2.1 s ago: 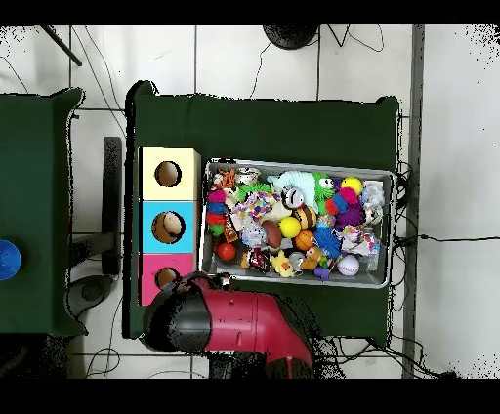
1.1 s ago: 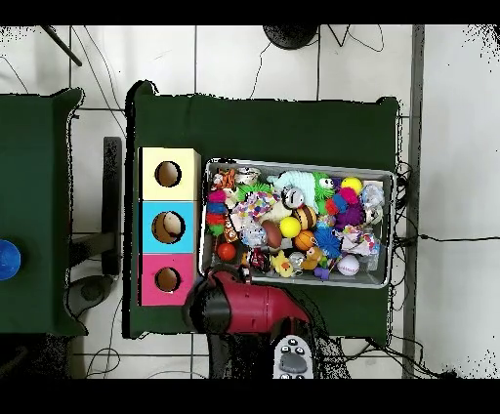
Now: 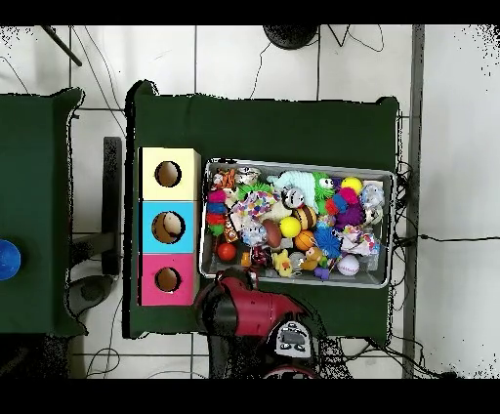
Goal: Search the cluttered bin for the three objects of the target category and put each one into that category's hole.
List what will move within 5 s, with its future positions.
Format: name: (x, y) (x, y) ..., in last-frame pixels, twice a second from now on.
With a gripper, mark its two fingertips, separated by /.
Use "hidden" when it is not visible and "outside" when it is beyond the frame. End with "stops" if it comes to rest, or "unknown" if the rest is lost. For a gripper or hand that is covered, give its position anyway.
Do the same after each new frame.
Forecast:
crumpled clear plastic ball: (252, 232) (252, 230) (250, 233) (250, 233) (250, 233) (250, 232) (249, 230) (247, 227) (245, 229) (243, 229) (237, 239)
gripper: (236, 267)/(250, 266) (237, 260)/(252, 260) (232, 243)/(247, 244) (223, 235)/(239, 236) (227, 239)/(242, 239) (235, 233)/(250, 233) (247, 228)/(263, 229) (265, 234)/(280, 236) (260, 236)/(274, 239) (264, 227)/(277, 231) (255, 228)/(269, 232)

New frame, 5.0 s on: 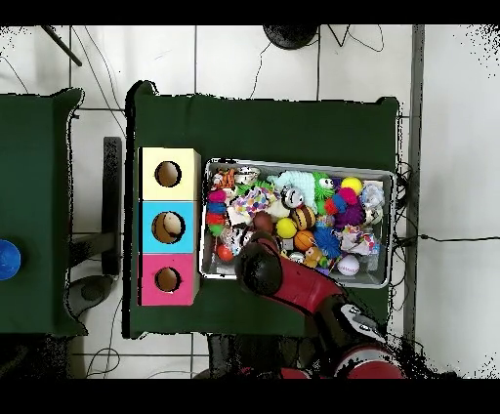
crumpled clear plastic ball: (237, 239) (223, 248) (217, 253) stops
gripper: (255, 228)/(269, 232) (233, 238)/(247, 242) (212, 246)/(227, 249) (210, 249)/(225, 252) (207, 255)/(221, 257) (205, 262)/(219, 263) (215, 256)/(230, 258) (220, 255)/(235, 256) (230, 255)/(245, 257) (236, 253)/(251, 255) (236, 241)/(250, 244)

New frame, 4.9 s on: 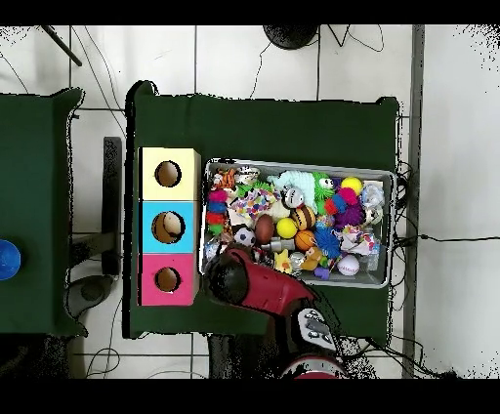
crumpled clear plastic ball: (219, 252) (220, 253) (219, 255) (217, 257) (216, 257) (214, 258) (215, 269) (218, 284) (217, 294) stops
gripper: (235, 243)/(249, 245) (236, 238)/(250, 241) (236, 242)/(250, 245) (230, 246)/(244, 249) (222, 244)/(236, 247) (211, 244)/(225, 247) (210, 253)/(224, 256) (209, 266)/(223, 268) (207, 264)/(222, 266) (202, 255)/(217, 254) (204, 239)/(219, 238)

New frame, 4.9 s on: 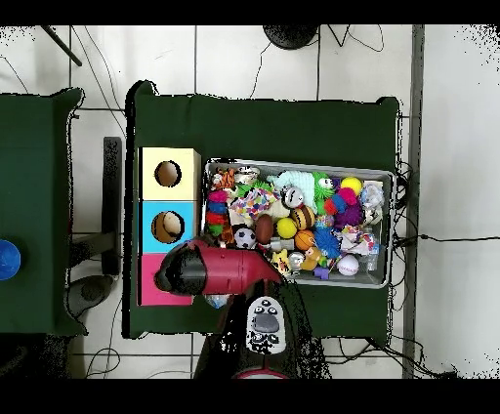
gripper: (203, 241)/(218, 240) (208, 236)/(223, 235) (220, 247)/(235, 247) (228, 273)/(243, 273) (218, 297)/(233, 297) (189, 314)/(204, 313) (184, 321)/(199, 320) (196, 314)/(210, 314) (203, 310)/(217, 309) (209, 310)/(223, 310) (214, 315)/(227, 315)

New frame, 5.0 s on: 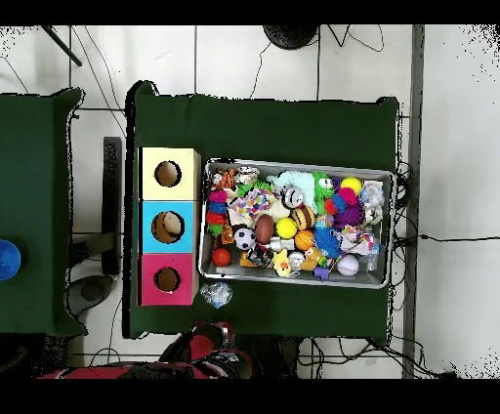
gripper: (214, 315)/(227, 315) (214, 315)/(228, 315) (210, 315)/(224, 316) (197, 303)/(210, 304) (189, 295)/(203, 298) (191, 301)/(205, 303) (195, 301)/(208, 303) (205, 301)/(218, 304) (209, 303)/(223, 305) stops

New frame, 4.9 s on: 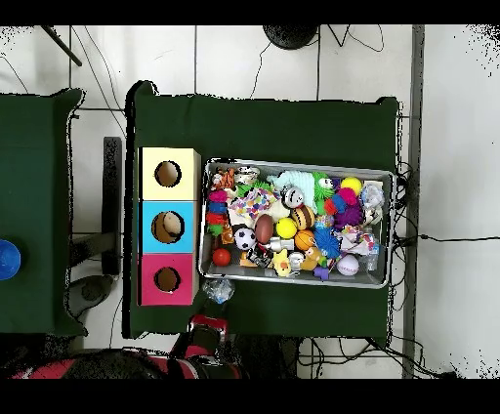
gripper: (211, 300)/(224, 302) (211, 300)/(224, 303) (210, 300)/(224, 303) (209, 295)/(222, 297) (206, 282)/(220, 285) (207, 282)/(220, 284) (207, 282)/(220, 284) (207, 279)/(221, 281) (212, 276)/(224, 280) stops

